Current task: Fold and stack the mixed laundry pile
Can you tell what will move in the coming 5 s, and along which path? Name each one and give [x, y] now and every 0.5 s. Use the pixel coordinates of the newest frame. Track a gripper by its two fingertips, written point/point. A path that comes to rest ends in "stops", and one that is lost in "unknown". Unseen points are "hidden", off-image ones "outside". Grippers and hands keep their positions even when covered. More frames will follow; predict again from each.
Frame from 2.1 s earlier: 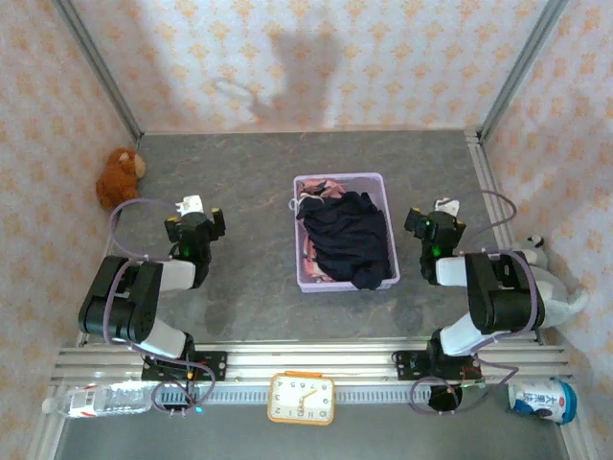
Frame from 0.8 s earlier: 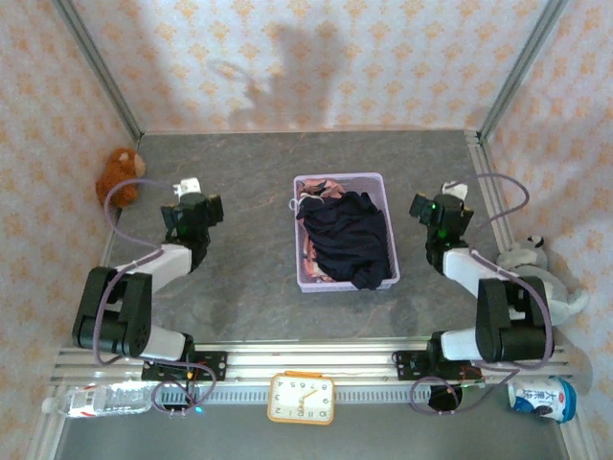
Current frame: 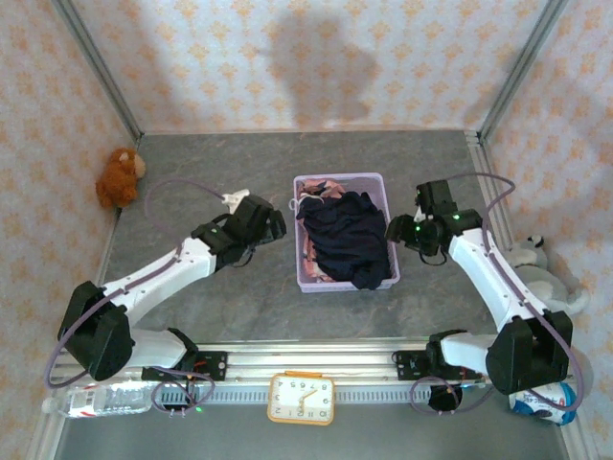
lavender plastic basket: [346, 232] [347, 229] [373, 207] [418, 177] [438, 170] stops
navy T-shirt: [348, 237] [349, 234] [374, 211] [416, 180] [436, 172] [436, 171] [430, 162] [370, 174] [289, 224] [280, 248] [282, 247]
pink and navy patterned garment: [328, 229] [329, 226] [356, 202] [402, 172] [424, 163] stops
robot's left gripper: [241, 231]/[274, 220] [251, 245]/[283, 231] [253, 245]/[284, 230] [253, 244]/[284, 229] [253, 243]/[284, 229] [257, 235]/[289, 224] [254, 234]/[285, 221] [240, 226]/[269, 208] [224, 247]/[252, 226] [214, 261]/[241, 241] [233, 247]/[233, 247]
robot's right gripper: [393, 235]/[412, 242] [392, 265]/[405, 268] [406, 241]/[406, 241] [465, 207]/[466, 207] [447, 174]/[468, 184] [433, 180]/[434, 181] [446, 116]/[446, 116] [356, 98]/[356, 98] [335, 181]/[349, 186] [327, 256]/[344, 257] [335, 270]/[335, 270]

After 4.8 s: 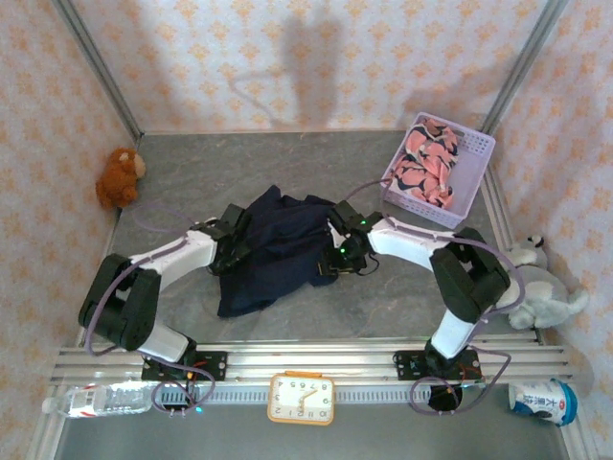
navy T-shirt: [279, 248] [286, 245] [294, 243] [298, 242] [297, 241] [295, 239] [293, 239] [290, 227] [281, 183] [276, 205] [274, 180]
robot's left gripper: [219, 261]/[236, 250] [232, 204]/[232, 204] [243, 243]/[264, 234] [266, 255]/[272, 254] [264, 216]/[264, 216] [258, 190]/[258, 190] [244, 204]/[244, 204] [229, 206]/[229, 206] [202, 133]/[202, 133] [196, 168]/[196, 168] [211, 115]/[211, 115]
robot's right gripper: [326, 271]/[338, 270] [348, 251]/[348, 251] [348, 216]/[366, 215] [337, 250]/[350, 253] [349, 229]/[349, 229] [332, 206]/[348, 206] [299, 282]/[320, 274] [327, 273]/[327, 273] [365, 158]/[365, 158] [374, 176]/[374, 176] [353, 115]/[353, 115]

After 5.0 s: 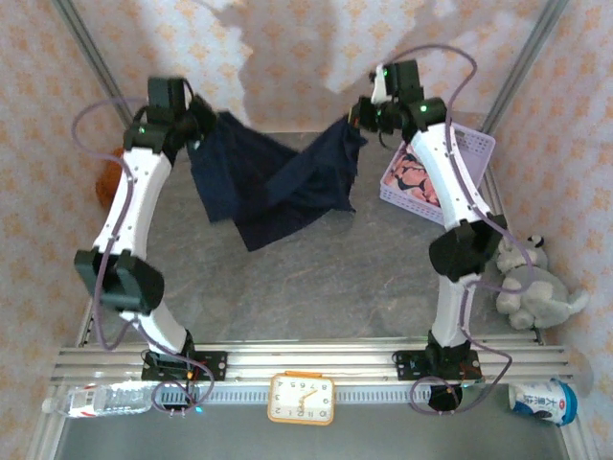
navy T-shirt: [274, 180] [275, 103] [279, 203] [283, 217] [283, 217] [285, 207] [288, 196] [290, 187] [290, 187] [290, 187] [284, 196]
robot's left gripper: [211, 118]/[211, 118] [182, 67]/[182, 67] [210, 174]/[224, 160] [204, 221]/[222, 203] [216, 264]/[234, 246] [230, 248]/[230, 248] [231, 156]/[252, 145] [213, 208]/[236, 194] [230, 194]/[245, 173] [236, 183]/[238, 180] [214, 163]/[214, 163]
robot's right gripper: [353, 118]/[353, 118] [374, 84]/[374, 84] [357, 186]/[370, 190] [368, 232]/[385, 237] [366, 269]/[381, 274] [372, 256]/[372, 256] [377, 193]/[377, 193] [376, 195]/[376, 195] [379, 213]/[379, 213] [380, 214]/[380, 214] [386, 190]/[386, 190]

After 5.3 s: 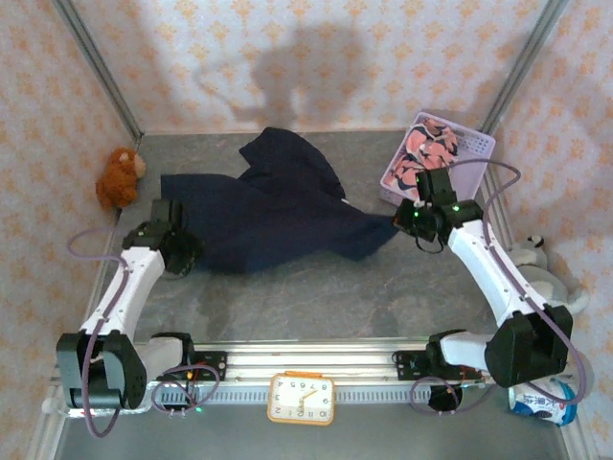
navy T-shirt: [275, 211] [274, 228] [276, 228] [276, 228] [274, 229] [289, 217] [294, 213] stops
robot's left gripper: [191, 258]/[197, 250] [186, 261]/[203, 234] [203, 246]/[221, 221] [202, 252]/[222, 231] [187, 258]/[209, 239] [201, 223]/[224, 209] [207, 190]/[234, 173] [225, 238]/[253, 220] [226, 249]/[252, 227] [220, 260]/[245, 237] [215, 264]/[241, 241]
robot's right gripper: [401, 221]/[401, 221] [393, 237]/[393, 237] [403, 245]/[423, 253] [343, 196]/[353, 198] [327, 183]/[333, 185] [375, 169]/[380, 171] [362, 164]/[380, 170] [357, 238]/[372, 238] [346, 289]/[359, 285] [353, 285]/[353, 285] [326, 284]/[326, 284]

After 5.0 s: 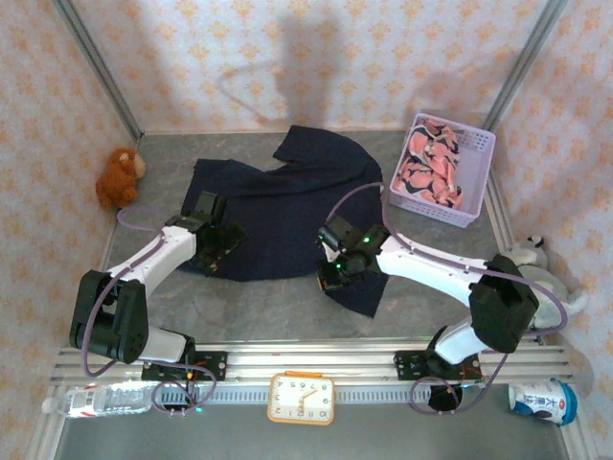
navy T-shirt: [294, 218] [294, 219] [294, 219] [290, 219] [287, 189] [287, 134] [285, 166] [284, 220] [284, 224] [284, 224] [288, 212]
robot's left gripper: [215, 264]/[241, 241] [201, 264]/[224, 239] [173, 274]/[194, 247] [173, 276]/[185, 263] [183, 236]/[183, 236] [128, 29]/[128, 29] [198, 225]/[198, 225] [195, 267]/[196, 266] [180, 263]/[198, 238] [188, 249]/[206, 226] [190, 224]/[209, 204]
robot's right gripper: [325, 284]/[325, 284] [346, 282]/[365, 283] [368, 307]/[382, 307] [376, 302]/[376, 302] [362, 250]/[362, 250] [404, 44]/[404, 44] [370, 206]/[370, 206] [383, 265]/[383, 265] [380, 247]/[398, 252] [337, 212]/[352, 215] [332, 189]/[347, 194]

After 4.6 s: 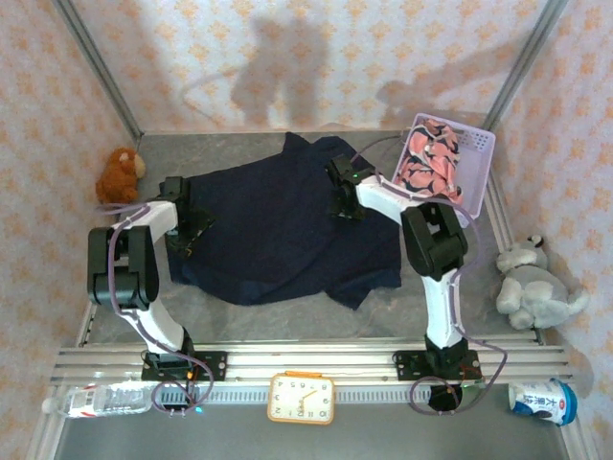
navy T-shirt: [284, 224] [289, 209] [291, 200] [291, 200] [291, 203] [291, 203] [291, 203] [291, 203] [291, 203] [290, 204] [287, 208]
robot's left gripper: [189, 249]/[207, 227] [192, 215]/[211, 196] [189, 189]/[214, 167] [181, 250]/[203, 221] [177, 264]/[197, 236] [179, 247]/[194, 229] [185, 238]/[191, 232] [186, 241]/[186, 241] [185, 242]/[194, 233] [184, 246]/[184, 246] [171, 272]/[190, 253]
robot's right gripper: [336, 211]/[351, 214] [335, 183]/[350, 188] [337, 192]/[356, 194] [340, 276]/[347, 274] [333, 292]/[338, 291] [326, 222]/[334, 222] [338, 192]/[345, 193] [344, 195]/[350, 196] stops

